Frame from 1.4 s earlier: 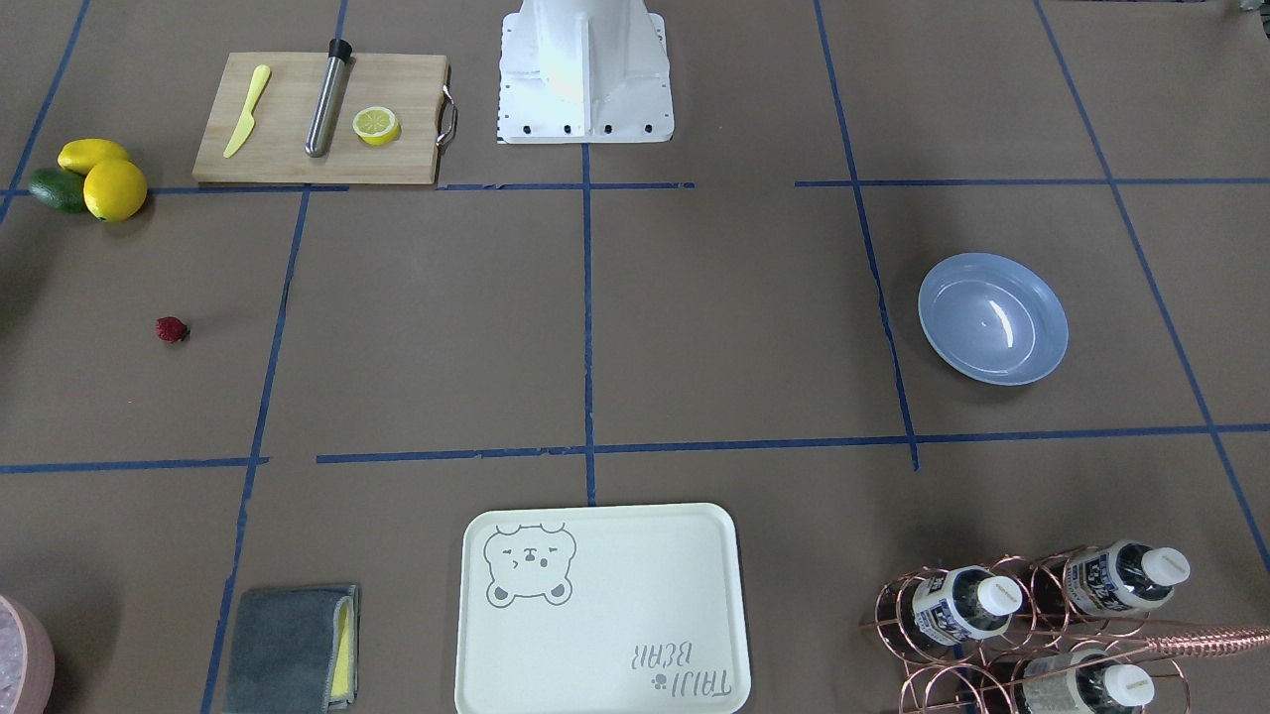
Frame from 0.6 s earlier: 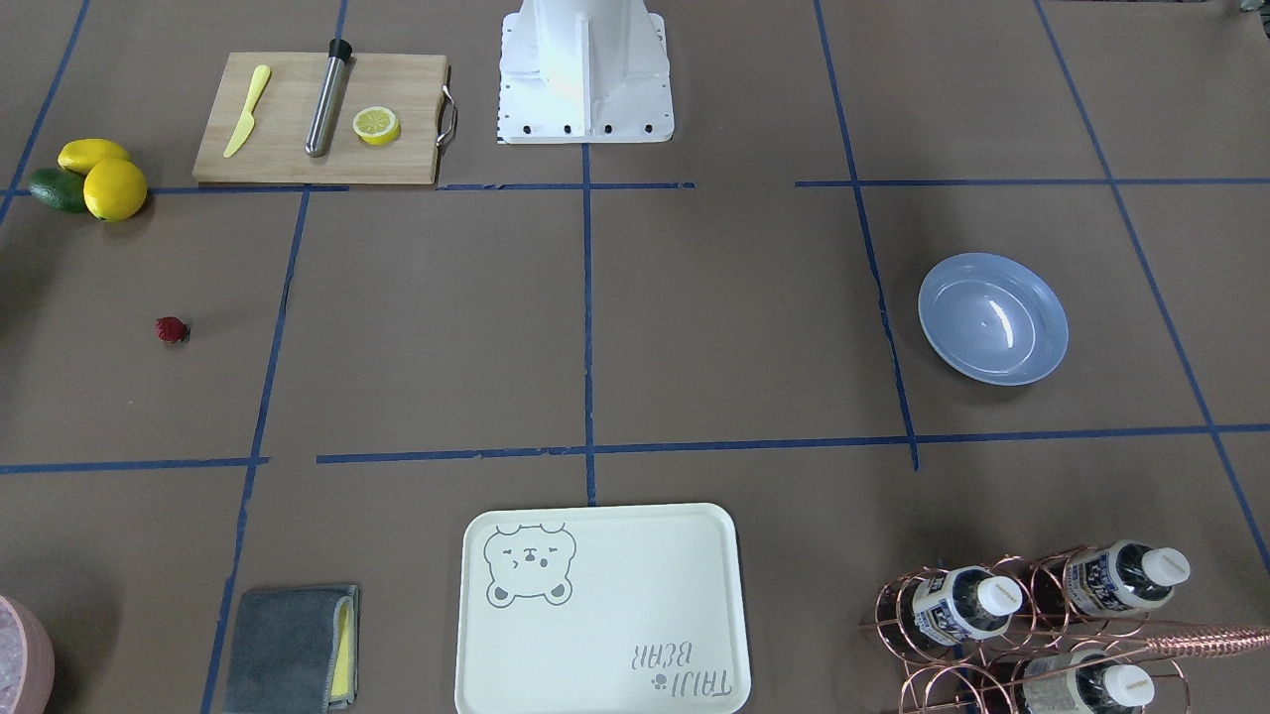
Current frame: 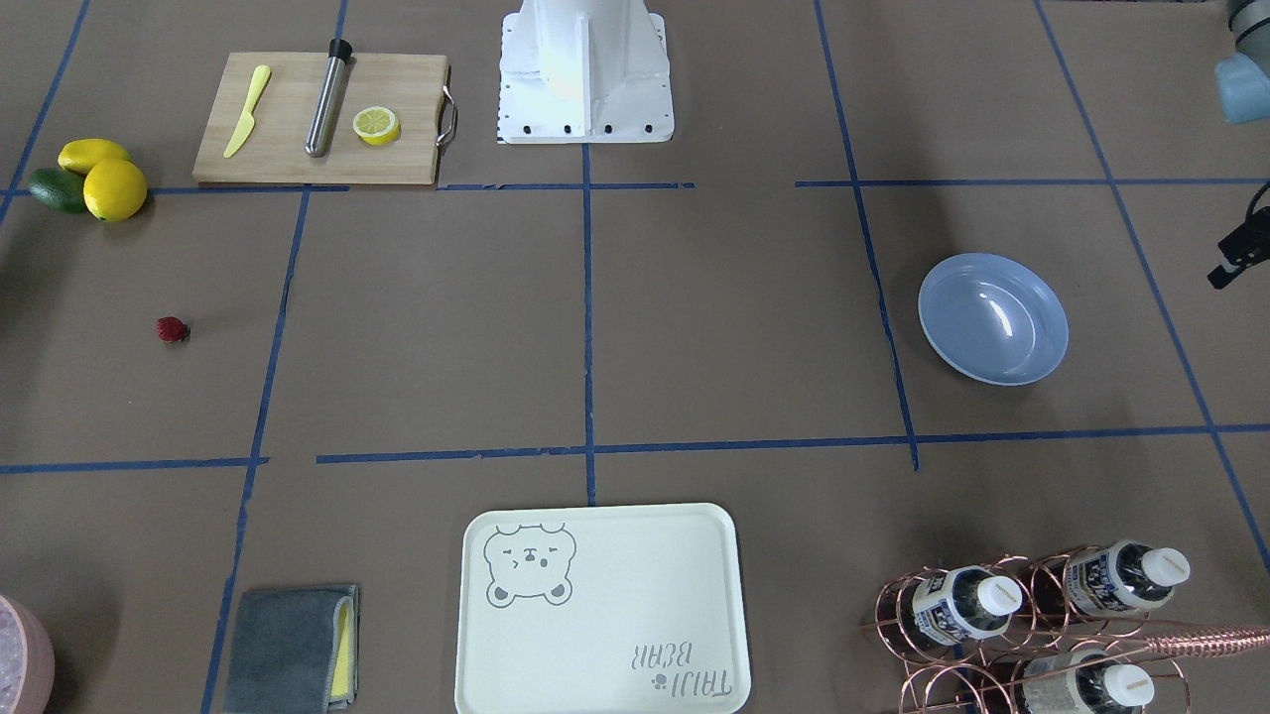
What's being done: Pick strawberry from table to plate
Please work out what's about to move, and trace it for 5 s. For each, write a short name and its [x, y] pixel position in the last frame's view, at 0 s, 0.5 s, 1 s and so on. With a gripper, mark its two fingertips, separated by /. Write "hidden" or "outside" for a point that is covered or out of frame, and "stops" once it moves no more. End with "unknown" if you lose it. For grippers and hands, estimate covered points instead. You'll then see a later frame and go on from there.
light blue plate: [992, 317] [992, 317] [992, 317] [992, 317] [992, 317] [990, 314] [985, 306] [979, 300] [833, 308] [690, 315] [622, 307]
robot's left gripper: outside/[1219, 285] [1161, 274]/[1108, 271] [1105, 299]/[1056, 299] [1079, 312]/[1036, 313] [1067, 314]/[1036, 315] [1050, 315]/[1046, 315] [1052, 275]/[1049, 275] [1048, 286]/[1045, 286] [913, 295]/[910, 295] [762, 284]/[759, 285] [678, 274]/[676, 275]
robot's right gripper: outside outside outside outside outside outside outside outside [82, 357]/[15, 364] [145, 331]/[78, 340] [175, 312]/[107, 323]

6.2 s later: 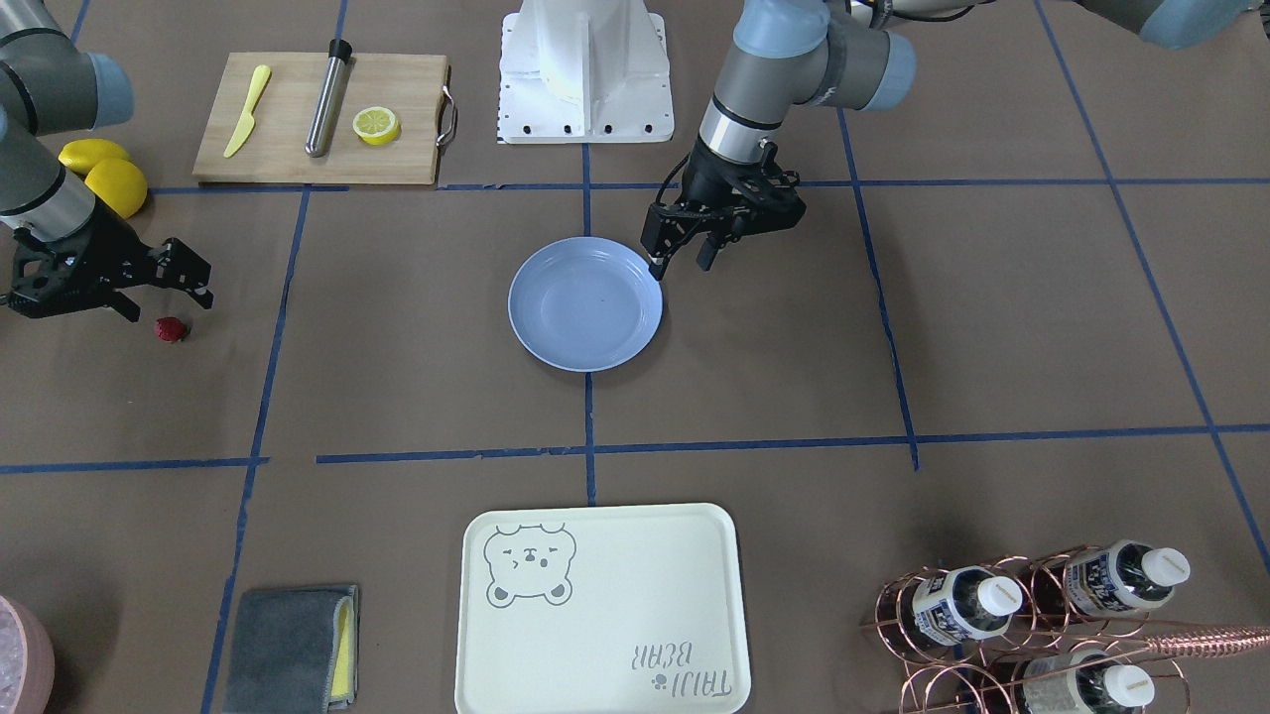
red strawberry: [173, 329] [173, 329] [173, 329] [173, 329] [173, 329] [168, 328] [167, 323] [295, 305] [424, 286] [525, 280] [569, 299]
robot's left gripper: [706, 267]/[660, 276] [747, 272]/[689, 283] [758, 278]/[700, 290] [762, 278]/[704, 291] [762, 279]/[704, 292] [759, 278]/[701, 290] [780, 284]/[721, 297] [867, 298]/[798, 312] [1019, 308]/[938, 315] [1252, 315]/[1153, 315] outside/[1238, 321]
robot's right gripper: [213, 306]/[145, 318] [219, 310]/[152, 320] [202, 318]/[142, 326] [191, 324]/[139, 329] [198, 325]/[149, 331] [187, 328]/[162, 331] [173, 321]/[147, 325] [277, 315]/[248, 319] [451, 281]/[423, 286] [557, 274]/[531, 279] [605, 297]/[581, 301]

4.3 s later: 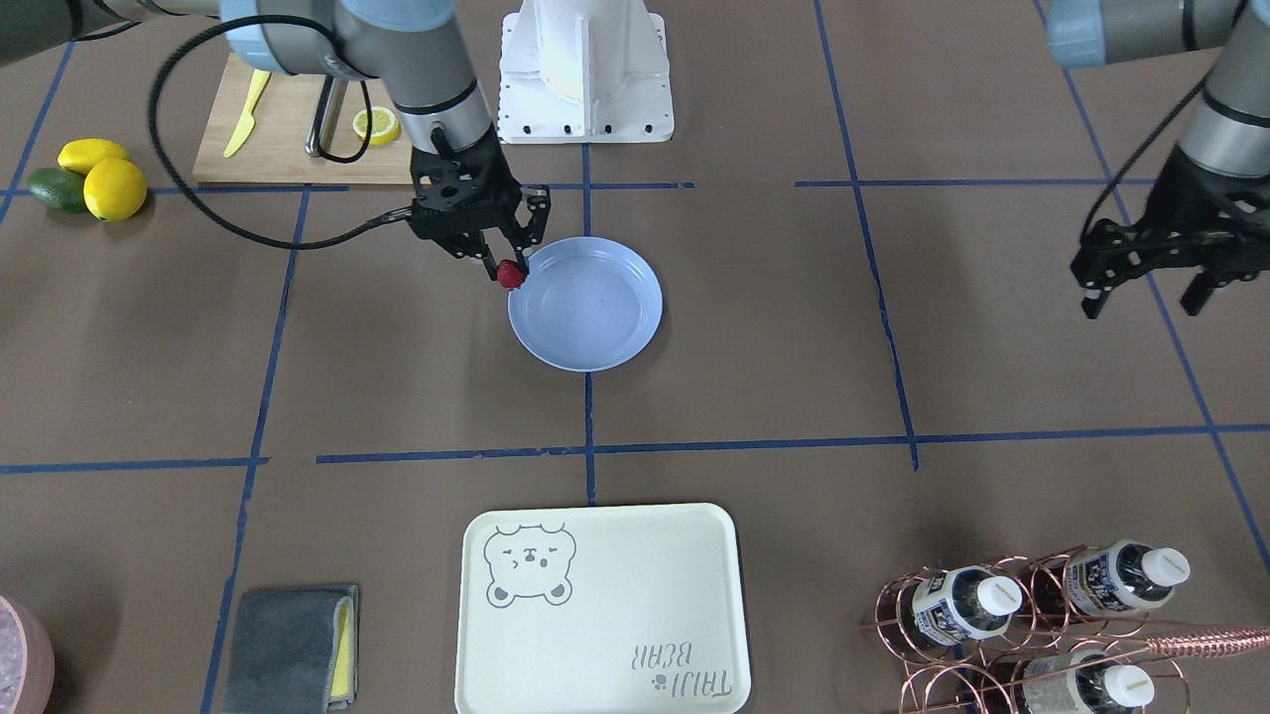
red strawberry: [510, 274] [555, 293] [597, 311] [592, 313] stops
robot's left gripper: [1180, 312]/[1087, 314] outside/[1225, 321] outside/[1259, 314] outside outside outside outside outside stops
robot's right gripper: [527, 274]/[501, 278] [596, 286]/[571, 290] [611, 313]/[587, 317] [600, 315]/[576, 319] [614, 301]/[563, 309] [563, 286]/[486, 295] [322, 338]/[226, 360] [53, 357]/outside outside outside outside

